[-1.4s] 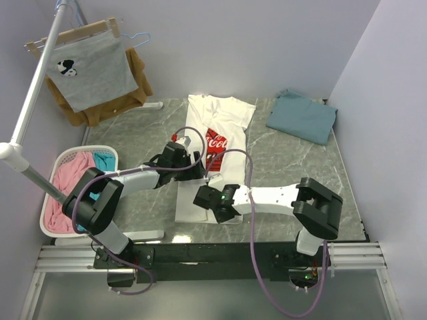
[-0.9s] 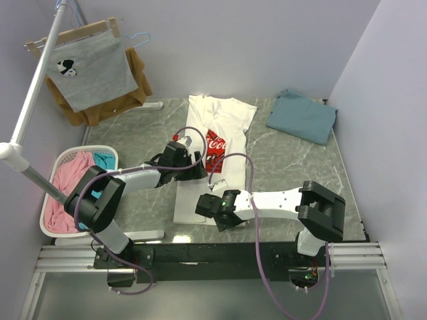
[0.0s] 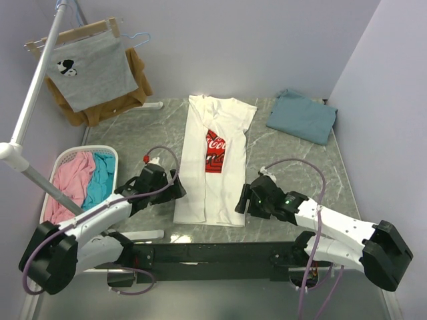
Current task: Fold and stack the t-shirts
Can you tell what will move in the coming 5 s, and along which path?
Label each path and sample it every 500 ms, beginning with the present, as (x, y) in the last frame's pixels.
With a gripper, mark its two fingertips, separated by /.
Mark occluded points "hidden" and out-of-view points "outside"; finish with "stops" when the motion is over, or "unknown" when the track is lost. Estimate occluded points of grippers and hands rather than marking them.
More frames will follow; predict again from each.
white Coca-Cola t-shirt: (213, 160) (213, 160) (214, 160) (215, 162) (216, 163) (216, 161) (217, 152) (216, 143) stops
robot's left gripper: (166, 197)/(185, 192) (168, 212)/(185, 206) (177, 218)/(184, 215) (182, 223)/(182, 223) (180, 225)/(187, 223) (183, 224)/(183, 224) (186, 195)/(186, 195) (185, 161)/(185, 161) (176, 145)/(191, 142) (184, 144)/(201, 140) (195, 155)/(209, 152)
robot's right gripper: (236, 209)/(252, 213) (234, 217)/(247, 221) (234, 218)/(240, 221) (245, 221)/(245, 221) (243, 221)/(251, 224) (242, 222)/(242, 222) (242, 196)/(242, 196) (241, 168)/(241, 168) (236, 141)/(243, 142) (230, 148)/(241, 150) (222, 154)/(232, 155)

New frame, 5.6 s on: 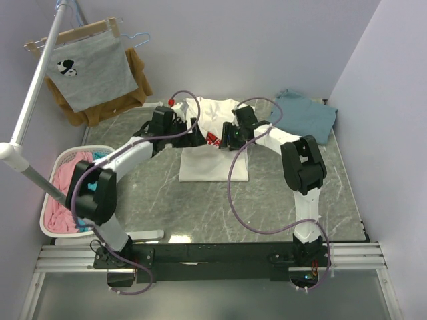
white Coca-Cola t-shirt: (216, 140) (216, 140) (216, 140) (216, 140) (216, 140) (216, 140) (216, 141) (216, 141) (216, 159) (216, 163) (215, 168)
robot's left gripper: (191, 143)/(207, 143) (191, 164)/(207, 164) (191, 151)/(207, 150) (188, 145)/(204, 143) (170, 141)/(190, 138) (170, 174)/(188, 170) (179, 178)/(195, 175) (188, 180)/(188, 180) (187, 201)/(187, 201) (182, 208)/(194, 204) (190, 211)/(190, 211)
robot's right gripper: (220, 147)/(230, 149) (221, 145)/(231, 146) (227, 153)/(237, 153) (228, 174)/(239, 175) (237, 172)/(249, 173) (244, 176)/(256, 180) (235, 175)/(244, 179) (239, 179)/(239, 179) (249, 197)/(249, 197) (246, 196)/(254, 201) (242, 202)/(242, 202)

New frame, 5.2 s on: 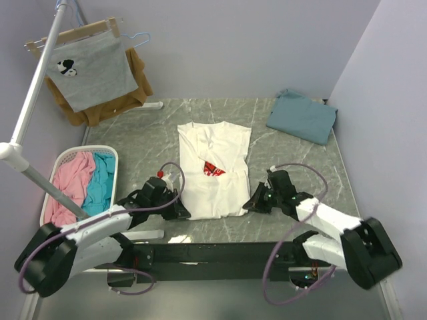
white Coca-Cola t-shirt: (214, 170) (217, 175) (218, 159) (216, 149) (216, 147) (216, 147) (214, 146) (211, 144) stops
robot's left gripper: (190, 215)/(190, 215) (188, 212)/(188, 212) (189, 158)/(189, 158) (190, 130)/(195, 129) (178, 117)/(194, 112) (200, 126)/(213, 123) (200, 134)/(212, 131) (188, 131)/(201, 127) (178, 126)/(194, 121) (174, 139)/(190, 134) (175, 144)/(191, 139)
robot's right gripper: (244, 207)/(244, 207) (248, 210)/(248, 210) (248, 159)/(248, 159) (239, 130)/(241, 131) (235, 110)/(246, 113) (223, 124)/(232, 126) (222, 127)/(231, 129) (235, 121)/(245, 125) (242, 118)/(252, 121) (239, 131)/(249, 133) (234, 138)/(242, 140)

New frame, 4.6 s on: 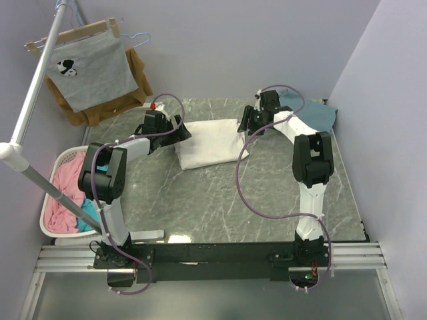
white Coca-Cola t-shirt: (210, 143) (211, 144) (213, 149) (215, 152) stops
robot's left gripper: (175, 140)/(191, 135) (177, 143)/(191, 139) (187, 144)/(188, 144) (187, 149)/(193, 147) (188, 149)/(193, 147) (188, 149)/(194, 147) (188, 149)/(194, 147) (189, 149)/(194, 148) (188, 150)/(194, 149) stops
robot's right gripper: (238, 132)/(247, 134) (236, 139)/(237, 139) (241, 152)/(241, 152) (244, 154)/(253, 156) (237, 141)/(246, 143) (239, 143)/(249, 145) (239, 143)/(250, 146) (231, 148)/(232, 148) (236, 145)/(242, 148) (244, 148)/(252, 152) (232, 150)/(240, 154)

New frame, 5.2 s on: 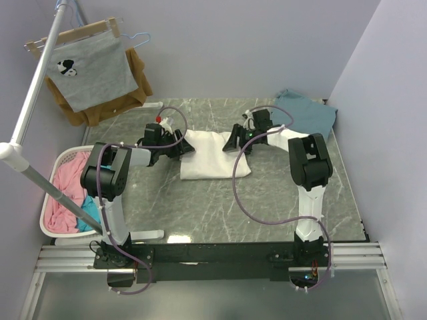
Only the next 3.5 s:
white Coca-Cola t-shirt: (214, 155) (234, 126) (256, 105) (282, 107) (308, 109) (311, 112) (313, 115) (315, 118)
robot's left gripper: (187, 152)/(194, 150) (190, 152)/(190, 152) (185, 151)/(195, 147) (187, 151)/(197, 147) (187, 151)/(198, 148) (186, 152)/(199, 147) (168, 142)/(185, 136) (136, 151)/(155, 140)
robot's right gripper: (223, 151)/(231, 154) (232, 146)/(232, 147) (272, 92)/(273, 92) (304, 120)/(304, 120) (327, 106)/(328, 107) (322, 115)/(336, 129) (283, 112)/(303, 121) (249, 151)/(268, 156)

